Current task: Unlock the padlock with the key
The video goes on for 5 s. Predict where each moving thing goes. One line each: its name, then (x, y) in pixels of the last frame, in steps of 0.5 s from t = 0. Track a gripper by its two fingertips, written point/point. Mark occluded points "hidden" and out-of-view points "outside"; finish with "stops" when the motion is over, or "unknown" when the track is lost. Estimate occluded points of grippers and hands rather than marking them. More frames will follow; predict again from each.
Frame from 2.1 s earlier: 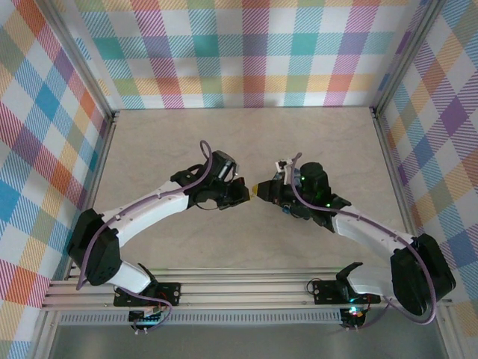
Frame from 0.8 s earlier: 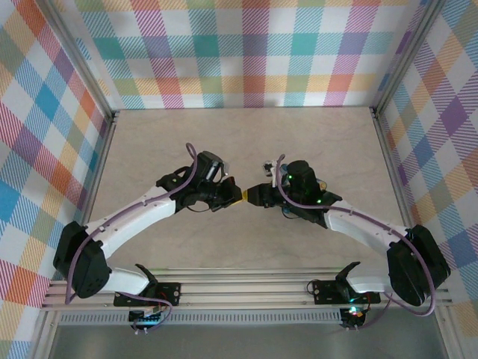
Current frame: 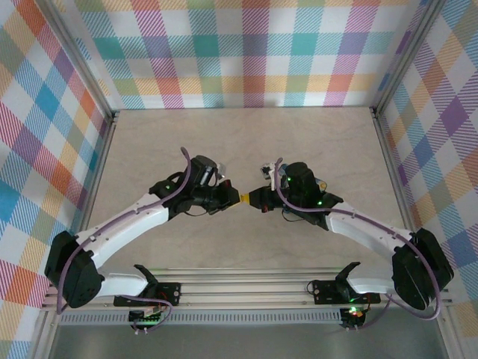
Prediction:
small keys on ring: (240, 201) (242, 196) (239, 198) (236, 199) (233, 202) (235, 203) (228, 200) (226, 198) (228, 195) (231, 192) (230, 215)
robot's left gripper: (239, 199)/(239, 199) (224, 198)/(230, 195) (227, 195)/(231, 197) (228, 196)/(231, 197) (230, 198)/(232, 198) (234, 199)/(234, 199) (226, 197)/(226, 197) (225, 199)/(225, 199) (227, 193)/(227, 193) (228, 190)/(229, 190) (229, 211)/(229, 211)
robot's right gripper: (246, 197)/(246, 197) (247, 190)/(247, 190) (239, 193)/(239, 193) (239, 198)/(239, 198) (239, 198)/(239, 198) (240, 199)/(240, 199) (246, 187)/(251, 188) (239, 192)/(244, 193) (240, 185)/(244, 186) (237, 185)/(242, 187) (268, 209)/(280, 213)

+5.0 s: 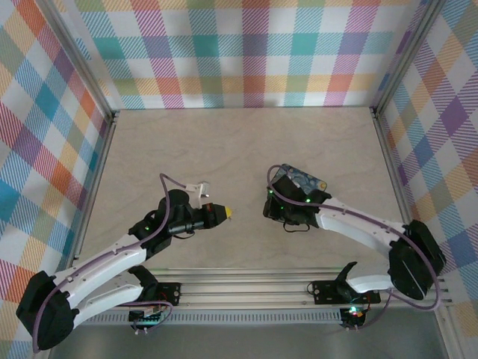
small keys on ring: (230, 215) (231, 212) (230, 212) (226, 216) (222, 219) (218, 223) (215, 224) (216, 227) (231, 230) (251, 227) (261, 222)
Starry Night tin box: (297, 191) (297, 191) (297, 191) (298, 188) (298, 184) (298, 181) (297, 179) (295, 184) (290, 195) (284, 202) (282, 202)
robot's left gripper: (229, 211)/(229, 211) (228, 209)/(228, 209) (229, 210)/(229, 210) (223, 215)/(223, 215) (218, 218)/(218, 218) (215, 221)/(215, 221) (212, 224)/(212, 224) (212, 226)/(212, 226) (226, 228)/(226, 228) (252, 227)/(252, 227) (259, 219)/(259, 219)
robot's right gripper: (269, 210)/(280, 213) (272, 206)/(284, 209) (279, 210)/(291, 213) (285, 203)/(295, 206) (285, 199)/(295, 202) (288, 199)/(296, 201) (289, 198)/(294, 199) (284, 202)/(289, 203) (279, 215)/(284, 217) (273, 212)/(278, 214) (272, 212)/(276, 215)

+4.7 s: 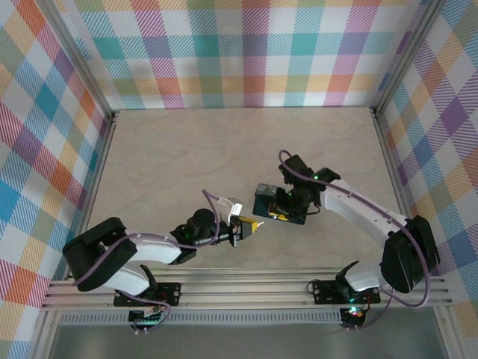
small keys on ring: (259, 224) (262, 220) (265, 216) (268, 212) (270, 210) (271, 210) (272, 208) (275, 204) (279, 202) stops
small blue padlock: (276, 217) (273, 214) (275, 212) (276, 209) (277, 208) (277, 208) (278, 206) (280, 203) (284, 200) stops
Starry Night tin box: (282, 203) (282, 201) (283, 200) (284, 198) (285, 197) (286, 197) (287, 197) (290, 194) (295, 191) stops
robot's left gripper: (256, 223)/(256, 223) (259, 220)/(259, 220) (263, 216)/(263, 216) (264, 214)/(264, 214) (266, 211)/(266, 211) (267, 210)/(267, 210) (268, 208)/(268, 208) (272, 205)/(272, 205) (277, 202)/(277, 202) stops
robot's right gripper: (272, 213)/(277, 215) (271, 210)/(276, 212) (273, 206)/(277, 209) (274, 204)/(278, 207) (275, 203)/(279, 207) (275, 203)/(279, 207) (276, 202)/(279, 206) (279, 199)/(282, 203) (283, 196)/(286, 200) stops

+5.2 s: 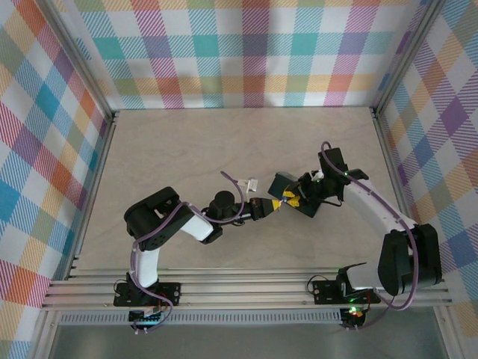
small keys on ring: (280, 203) (279, 204) (281, 204) (279, 213) (277, 219) (274, 223) (269, 229) (266, 231) (261, 225) (258, 221) (255, 217)
small blue padlock: (285, 200) (284, 201) (284, 202) (282, 210) (279, 215) (275, 218) (275, 220) (275, 212) (275, 209) hidden hidden
Starry Night tin box: (295, 194) (294, 194) (293, 195) (291, 198) (286, 196) (280, 193) (276, 191) (276, 191) (276, 191) (273, 189) (271, 185)
robot's left gripper: (278, 202)/(278, 202) (277, 203)/(277, 203) (280, 203)/(280, 203) (278, 215)/(278, 215) (278, 221)/(278, 221) (272, 222)/(272, 222) (269, 229)/(270, 229) (264, 233)/(264, 233) (260, 226)/(260, 226) (258, 220)/(258, 220) (255, 216)/(255, 216)
robot's right gripper: (284, 195)/(287, 200) (283, 197)/(286, 201) (283, 198)/(286, 202) (280, 208)/(283, 212) (278, 214)/(281, 217) (270, 214)/(275, 216) (256, 213)/(260, 215) (264, 210)/(274, 216) (281, 217)/(291, 221) (277, 212)/(287, 213) (272, 209)/(277, 209)

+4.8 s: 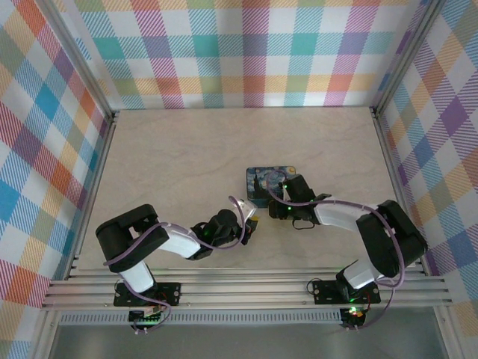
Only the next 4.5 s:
robot's left gripper: (256, 218)/(256, 218) (252, 215)/(252, 215) (250, 210)/(251, 210) (249, 214)/(255, 216) (239, 207)/(248, 210) (213, 209)/(225, 212) (171, 194)/(199, 198) (138, 206)/(166, 202) (131, 202)/(158, 194) (141, 188)/(167, 184)
robot's right gripper: (271, 210)/(280, 210) (272, 207)/(273, 207) (273, 204)/(274, 204) (275, 210)/(276, 211) (279, 205)/(281, 206) (258, 222)/(267, 226) (269, 196)/(294, 200) (310, 188)/(338, 190) (314, 185)/(341, 185) (317, 177)/(342, 177)

